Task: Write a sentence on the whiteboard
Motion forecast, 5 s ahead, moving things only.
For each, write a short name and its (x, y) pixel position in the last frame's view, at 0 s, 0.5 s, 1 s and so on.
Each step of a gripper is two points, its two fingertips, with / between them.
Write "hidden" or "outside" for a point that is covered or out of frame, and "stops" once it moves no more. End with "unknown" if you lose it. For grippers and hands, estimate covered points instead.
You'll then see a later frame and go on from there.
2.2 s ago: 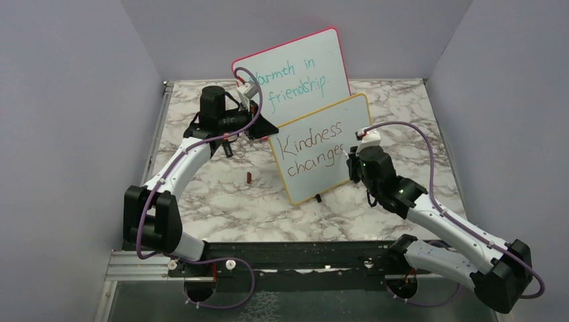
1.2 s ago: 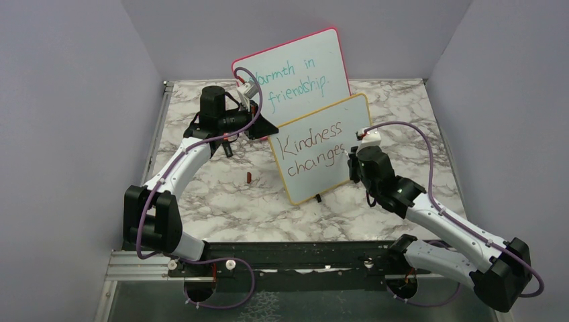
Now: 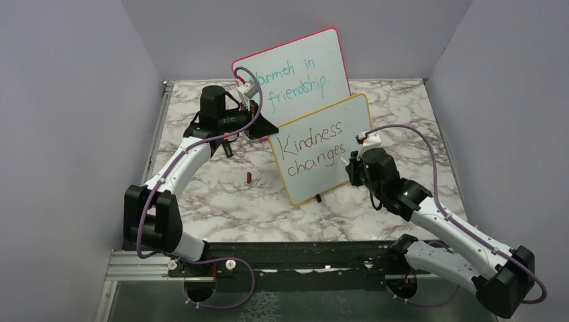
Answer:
white marker pen: (349, 165) (336, 177) (324, 187) (321, 188) (319, 189) (319, 191) (319, 194) (323, 190) stops
robot's right gripper: (348, 167)/(351, 166) (335, 177)/(337, 176) (323, 186)/(325, 184) (321, 187)/(323, 185) (320, 187)/(322, 185) (321, 191)/(323, 190) (322, 196)/(324, 195) (325, 192)/(327, 191) stops

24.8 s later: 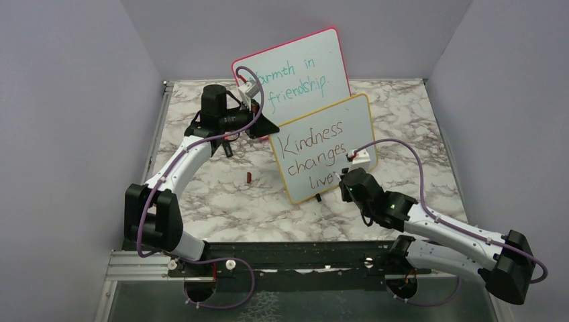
white marker pen: (343, 181) (343, 181) (342, 182) (343, 184) (343, 184) (343, 184) (343, 184) (348, 181) (350, 180) (356, 177) (369, 170)
robot's left gripper: (279, 128)/(279, 128) (279, 128)/(279, 128) (279, 128)/(279, 128) (279, 128)/(279, 128) (279, 128)/(279, 128) (279, 128)/(279, 128) (279, 127)/(279, 128) (279, 127)/(279, 128) (279, 128)/(279, 128) (278, 130)/(281, 132) (255, 118)/(272, 125)
robot's right gripper: (340, 183)/(343, 182) (340, 183)/(343, 182) (341, 185)/(343, 184) (343, 188)/(346, 188) (342, 189)/(345, 189) (341, 190)/(343, 190) (342, 188)/(345, 188) (349, 183)/(351, 183) (348, 182)/(351, 182) (355, 176)/(357, 176) (367, 169)/(370, 169)

